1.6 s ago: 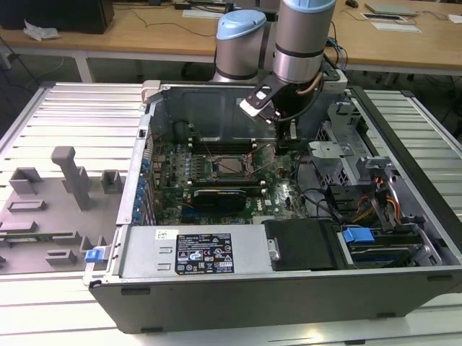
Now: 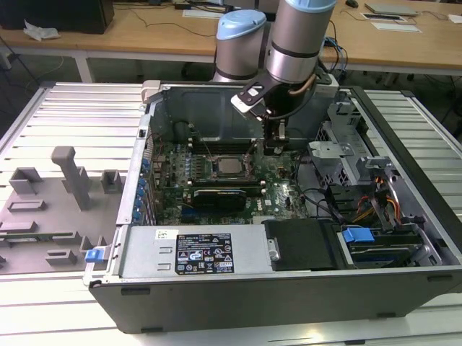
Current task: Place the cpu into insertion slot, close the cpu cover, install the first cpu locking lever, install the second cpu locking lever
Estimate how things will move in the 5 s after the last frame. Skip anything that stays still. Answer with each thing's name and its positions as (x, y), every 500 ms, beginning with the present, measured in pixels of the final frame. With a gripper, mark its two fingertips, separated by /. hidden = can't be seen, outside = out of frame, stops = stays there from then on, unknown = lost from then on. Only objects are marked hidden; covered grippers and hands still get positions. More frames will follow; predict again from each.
metal cpu cover: (253, 153) (249, 152) (240, 157) (231, 165) stops
gripper: (266, 154)/(266, 154) (261, 154)/(261, 154) (256, 154)/(256, 154) (253, 154)/(253, 154) (247, 155)/(247, 154) (241, 157)/(241, 156) (236, 158)/(236, 158) stops

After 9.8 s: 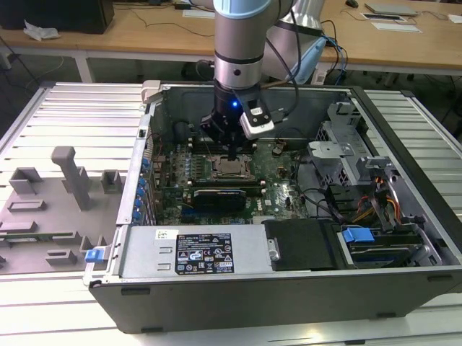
gripper: (233, 158)/(232, 158) (233, 158)/(232, 158) (233, 158)/(232, 158) (233, 160)/(233, 160) (233, 162)/(232, 162) (232, 163)/(232, 163) (226, 164)/(226, 164) (221, 165)/(221, 165) stops

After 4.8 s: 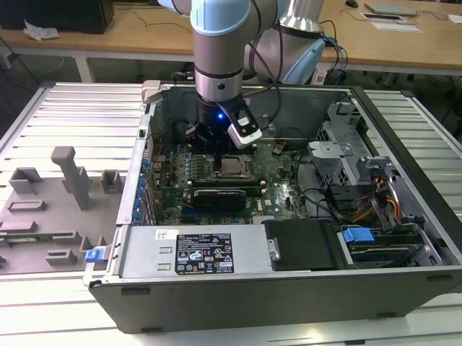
gripper: (219, 165)/(218, 165) (218, 166)/(218, 166) (218, 167)/(218, 167) (219, 167)/(219, 167) (220, 167)/(220, 167) (220, 167)/(220, 167) (221, 164)/(220, 164) (221, 163)/(220, 163) (222, 163)/(222, 163) (225, 163)/(225, 163) (229, 163)/(229, 163)

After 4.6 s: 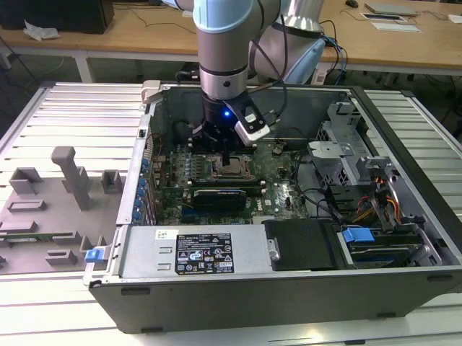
gripper: (226, 163)/(226, 163) (230, 163)/(230, 163) (232, 163)/(232, 163) (232, 159)/(232, 159) (233, 155)/(232, 155) (233, 155)/(232, 155) (233, 155)/(232, 155) (233, 154)/(232, 154) (231, 154)/(230, 155) (223, 155)/(223, 155) (210, 155)/(209, 155)

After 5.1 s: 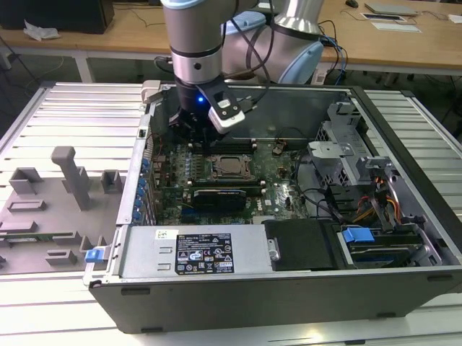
second metal locking lever: (206, 147) (206, 147) (206, 147) (206, 147) (209, 147) (214, 148) (218, 149) (222, 149) (226, 150) stops
gripper: (207, 155)/(207, 155) (202, 153)/(201, 153) (199, 148)/(199, 148) (197, 143)/(197, 143) (197, 141)/(197, 141) (202, 141)/(202, 141) (217, 141)/(217, 141) (227, 141)/(227, 141) (229, 142)/(228, 142) (231, 143)/(231, 143) (233, 145)/(232, 145)

